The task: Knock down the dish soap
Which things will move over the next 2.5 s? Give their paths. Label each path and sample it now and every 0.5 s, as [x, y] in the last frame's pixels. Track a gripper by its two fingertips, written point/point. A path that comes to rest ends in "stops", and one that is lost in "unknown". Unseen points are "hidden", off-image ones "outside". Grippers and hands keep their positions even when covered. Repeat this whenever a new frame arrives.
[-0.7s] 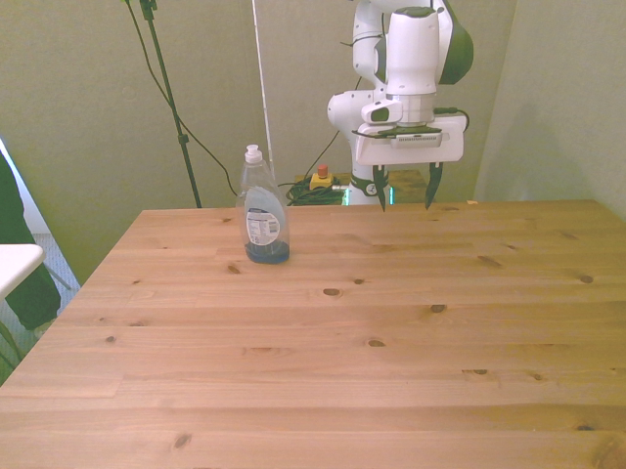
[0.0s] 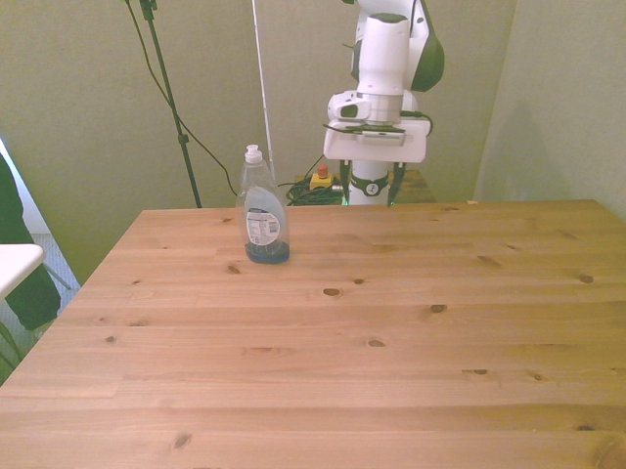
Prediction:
clear bottle of blue dish soap: [263, 209] [263, 209] [263, 209] [260, 214] [250, 239] [232, 303]
robot gripper: [347, 205]/[388, 207] [291, 193]/[332, 198] [256, 186]/[293, 193] [254, 195]/[276, 199] [260, 215]/[263, 216] [235, 238]/[239, 238]

